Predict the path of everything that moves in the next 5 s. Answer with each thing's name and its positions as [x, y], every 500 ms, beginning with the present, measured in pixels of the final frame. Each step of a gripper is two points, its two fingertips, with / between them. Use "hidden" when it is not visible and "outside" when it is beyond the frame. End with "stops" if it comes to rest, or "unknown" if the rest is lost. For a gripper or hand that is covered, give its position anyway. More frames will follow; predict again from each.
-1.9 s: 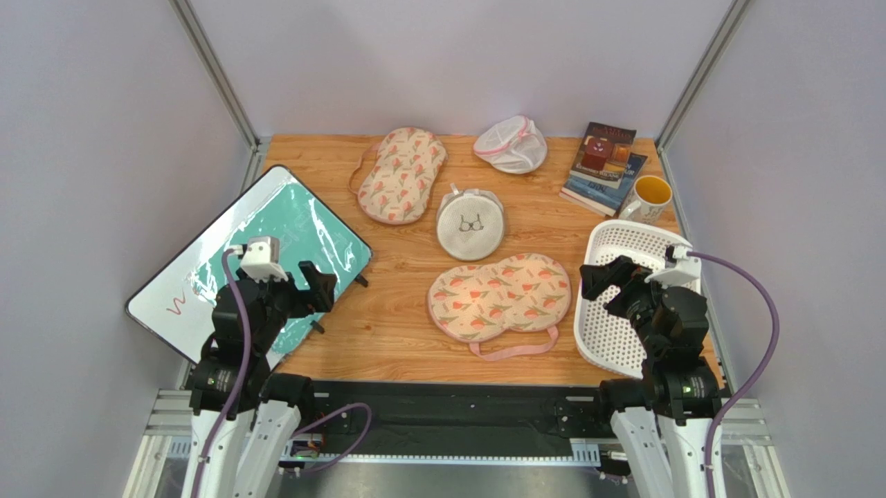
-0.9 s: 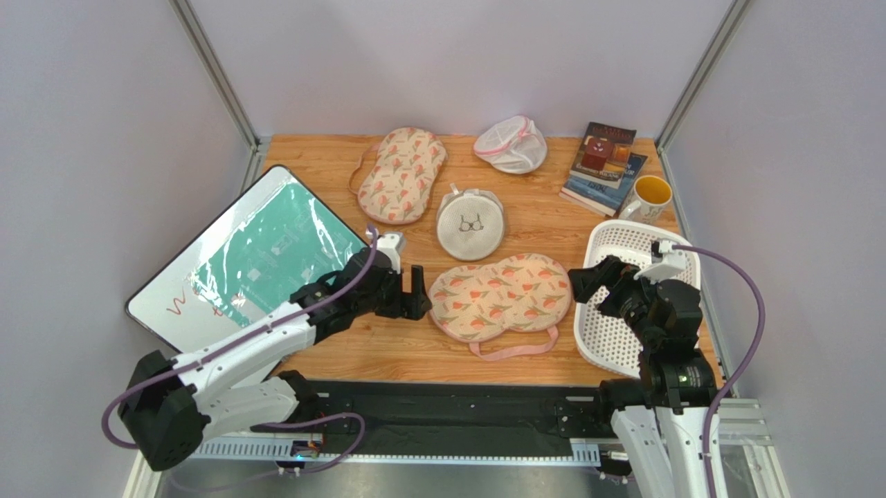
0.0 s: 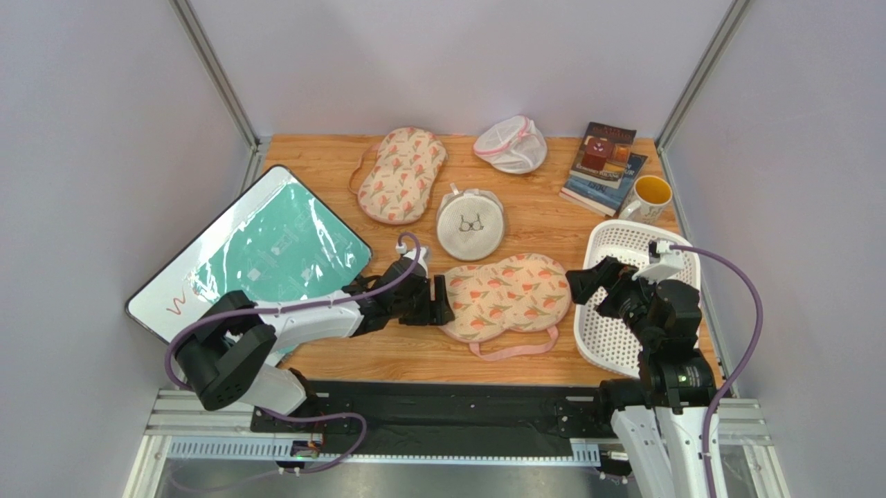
peach patterned laundry bag: [503, 297] [488, 297] [453, 293] [446, 299] [463, 300] [479, 296] [478, 297] [479, 297] [479, 297] [484, 296] [468, 304]
robot's left gripper: [429, 317]/[454, 317] [441, 309]/[441, 309] [396, 310]/[396, 310] [395, 329]/[395, 329] [426, 354]/[426, 354] [453, 347]/[485, 358] [405, 319]/[434, 322] [413, 323]/[440, 325] [426, 326]/[443, 327] [446, 328]/[446, 328] [441, 334]/[441, 334]
robot's right gripper: [569, 272]/[602, 280] [562, 273]/[592, 277] [496, 303]/[524, 295] [463, 307]/[493, 306] [462, 281]/[493, 284] [466, 264]/[499, 264] [465, 306]/[497, 301] [464, 339]/[496, 335] [467, 335]/[501, 332] [475, 326]/[510, 324] [459, 331]/[491, 323]

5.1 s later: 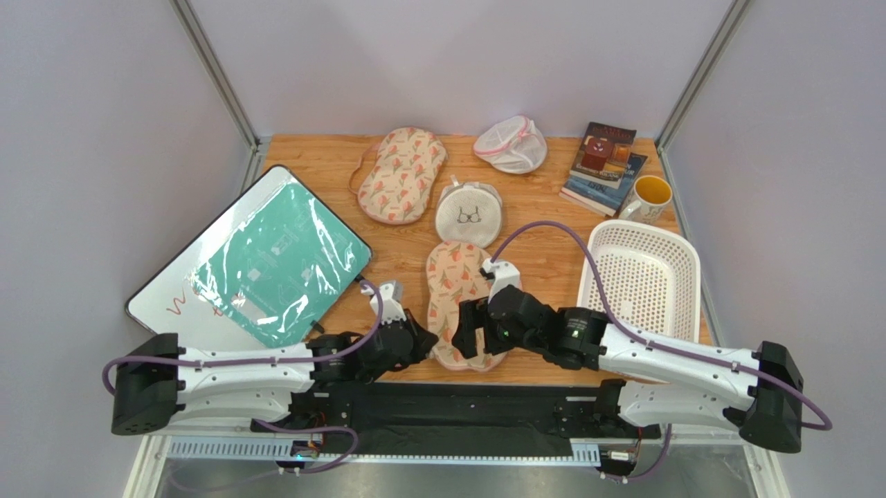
peach patterned laundry bag: [465, 306] [462, 292] [469, 290] [470, 290] [472, 289] [475, 286] [477, 285] stops
robot's left gripper: [436, 336]/[436, 336] [447, 328]/[447, 328] [453, 339]/[487, 336] [426, 331]/[456, 335] [431, 323]/[461, 337] [449, 326]/[479, 338] [466, 324]/[494, 331] [471, 322]/[493, 325] stops
robot's right gripper: [454, 341]/[486, 331] [446, 366]/[479, 353] [477, 362]/[511, 355] [483, 373]/[516, 367] [484, 346]/[518, 348] [495, 321]/[527, 327] [498, 339]/[526, 342] [490, 355]/[519, 352] [491, 343]/[513, 343] [491, 340]/[507, 341] [496, 338]/[501, 338]

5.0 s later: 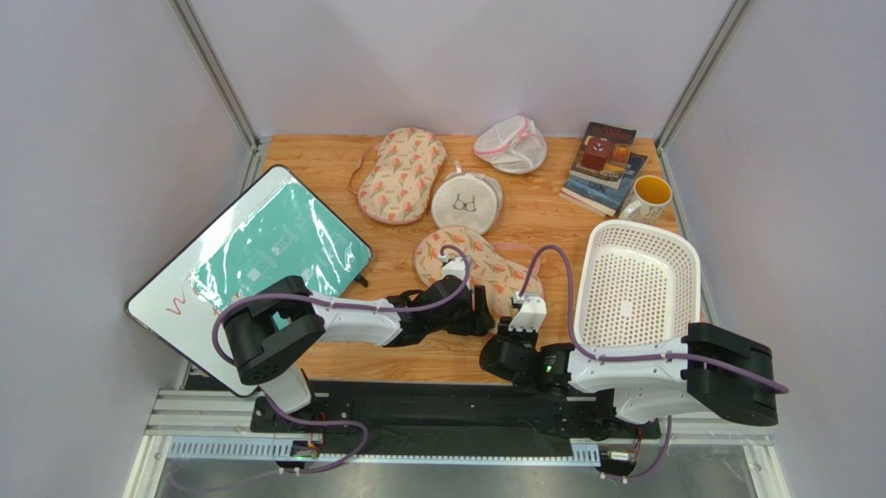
peach patterned laundry bag: [478, 278] [478, 278] [476, 281] [472, 283] [456, 287] [442, 294] [437, 295] [434, 296] [439, 297] stops
robot's left gripper: [472, 321]/[494, 323] [469, 321]/[495, 323] [472, 319]/[478, 319] [471, 320]/[471, 320] [455, 321]/[455, 321] [425, 325]/[445, 326] [421, 347]/[451, 352] [429, 348]/[459, 350] [434, 349]/[450, 349] [441, 348]/[441, 348] [430, 341]/[430, 341]
robot's right gripper: [495, 338]/[501, 338] [497, 339]/[497, 339] [491, 344]/[491, 344] [489, 348]/[489, 348] [489, 349]/[489, 349] [486, 353]/[486, 353] [480, 357]/[480, 357] [470, 365]/[470, 365] [465, 370]/[465, 370] [464, 371]/[464, 371] [482, 365]/[482, 365]

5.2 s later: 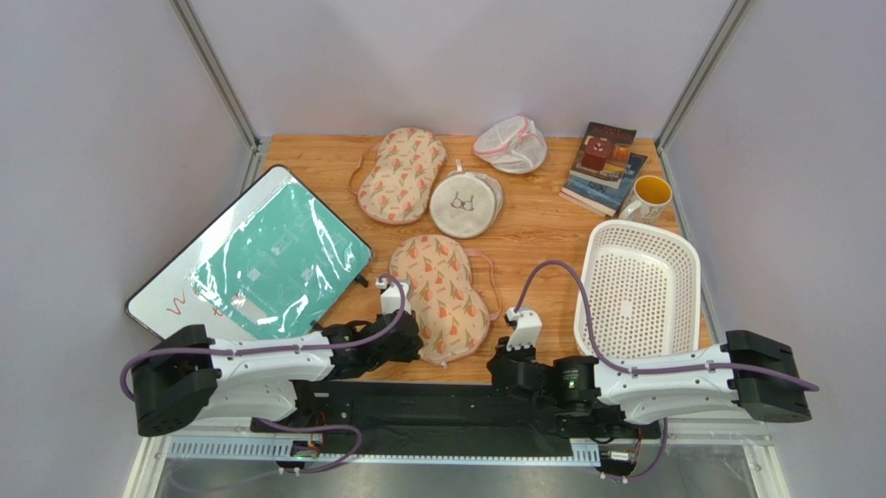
robot's left gripper: [421, 342]/[421, 342] [423, 346]/[423, 346] [426, 343]/[426, 343] [424, 344]/[424, 344] [423, 344]/[423, 344] [420, 340]/[420, 340] [402, 342]/[432, 346] [417, 353]/[450, 362] [432, 341]/[459, 361] stops
robot's right gripper: [490, 365]/[490, 365] [469, 367]/[474, 366] [438, 373]/[455, 365] [438, 367]/[453, 360] [446, 364]/[446, 364] [460, 361]/[460, 361] [472, 360]/[472, 360] [465, 363]/[465, 363] stops

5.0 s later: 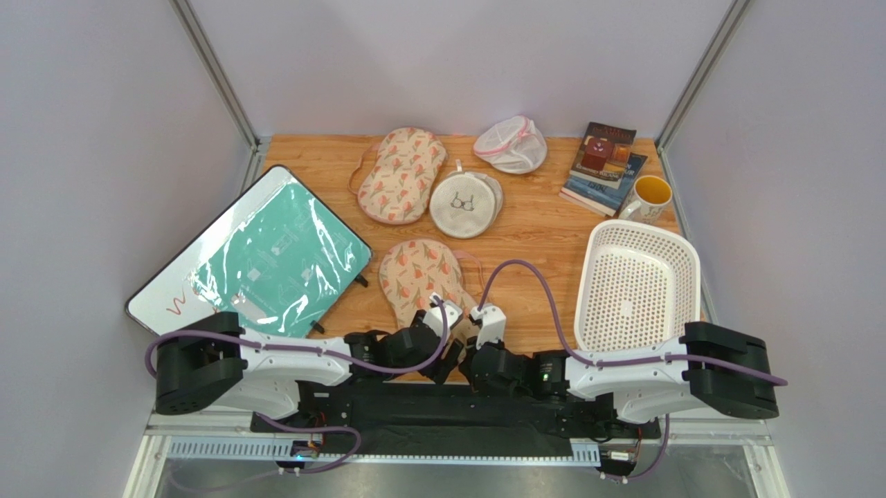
peach patterned laundry bag: [426, 299] [428, 299] [429, 301] [436, 299] [443, 298] [444, 303] [444, 308] [445, 308] stops
robot's left gripper: [436, 344]/[457, 363] [435, 350]/[455, 371] [445, 358]/[448, 360] [440, 357]/[440, 357] [424, 348]/[441, 365] [440, 344]/[462, 368] [447, 355]/[457, 366] [452, 361]/[452, 361] [440, 357]/[440, 357] [434, 346]/[454, 367] [448, 350]/[469, 371]
robot's right gripper: [461, 367]/[461, 367] [460, 366]/[460, 366] [461, 366]/[461, 366] [473, 357]/[473, 357] [485, 349]/[485, 349] [474, 365]/[474, 365] [467, 370]/[467, 370] [468, 366]/[468, 366] [480, 350]/[480, 350] [481, 355]/[481, 355] [471, 366]/[471, 366]

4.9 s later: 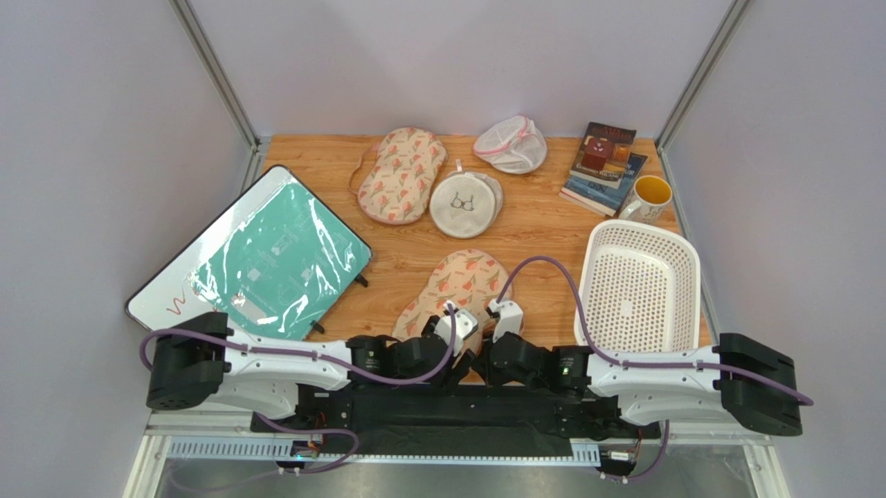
peach patterned laundry bag: [451, 310] [453, 312] [454, 315] [451, 320] [448, 323] [445, 324] [447, 325] [446, 325] [436, 325] [432, 325] [425, 324]
robot's left gripper: [448, 349]/[468, 371] [452, 360]/[462, 371] [456, 368]/[456, 368] [441, 365]/[441, 365] [421, 360]/[429, 367] [436, 348]/[459, 371] [450, 355]/[464, 370] [452, 358]/[452, 358] [432, 356]/[432, 356] [415, 346]/[436, 365] [447, 350]/[467, 374]

